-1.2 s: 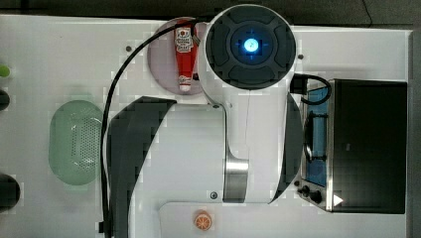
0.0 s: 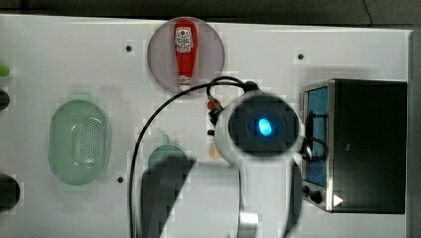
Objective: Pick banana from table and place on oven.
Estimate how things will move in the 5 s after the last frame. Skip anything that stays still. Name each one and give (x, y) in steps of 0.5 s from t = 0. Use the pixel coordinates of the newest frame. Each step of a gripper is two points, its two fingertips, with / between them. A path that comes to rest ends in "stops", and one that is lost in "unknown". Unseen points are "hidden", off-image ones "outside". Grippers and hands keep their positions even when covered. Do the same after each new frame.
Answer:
peeled yellow banana: (226, 149) hidden hidden hidden hidden hidden hidden hidden hidden hidden (239, 145)
gripper: (246, 158)/(221, 125) (231, 152)/(212, 128) (232, 141)/(214, 118) (229, 156)/(212, 135) (221, 155)/(212, 142) (221, 149)/(214, 141) (229, 152)/(223, 143) (242, 128)/(231, 114) (302, 133)/(294, 118) (375, 168)/(368, 158) (419, 181)/(400, 161)

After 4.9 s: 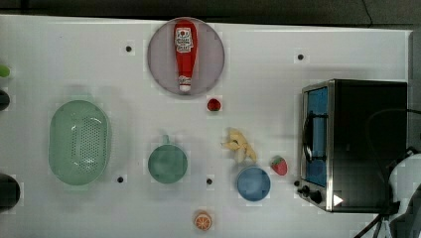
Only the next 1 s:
gripper: (412, 182)/(399, 166) (403, 167)/(374, 141) (362, 162)/(331, 136)

